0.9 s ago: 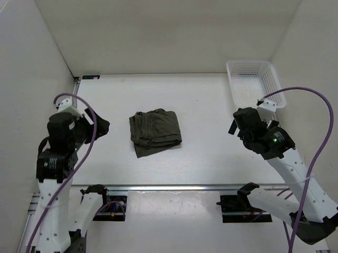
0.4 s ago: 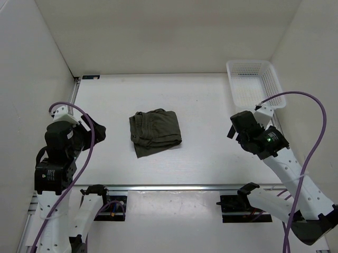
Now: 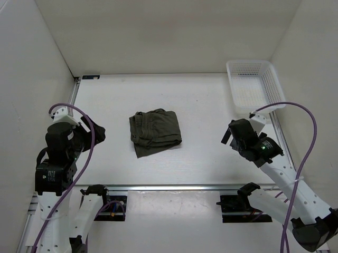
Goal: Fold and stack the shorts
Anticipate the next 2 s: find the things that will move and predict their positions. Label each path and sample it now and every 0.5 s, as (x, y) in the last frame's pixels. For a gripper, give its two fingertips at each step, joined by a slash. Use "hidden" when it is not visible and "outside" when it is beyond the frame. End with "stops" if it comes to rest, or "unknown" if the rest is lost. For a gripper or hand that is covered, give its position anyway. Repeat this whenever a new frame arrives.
robot's left gripper: (88, 135)/(104, 128) (101, 130)/(116, 125) (127, 124)/(127, 124) (136, 118)/(136, 118) (134, 124)/(134, 124)
robot's right gripper: (228, 138)/(247, 146) (199, 112)/(218, 111) (198, 112)/(208, 110) (208, 121)/(211, 120) (214, 126)/(219, 126)

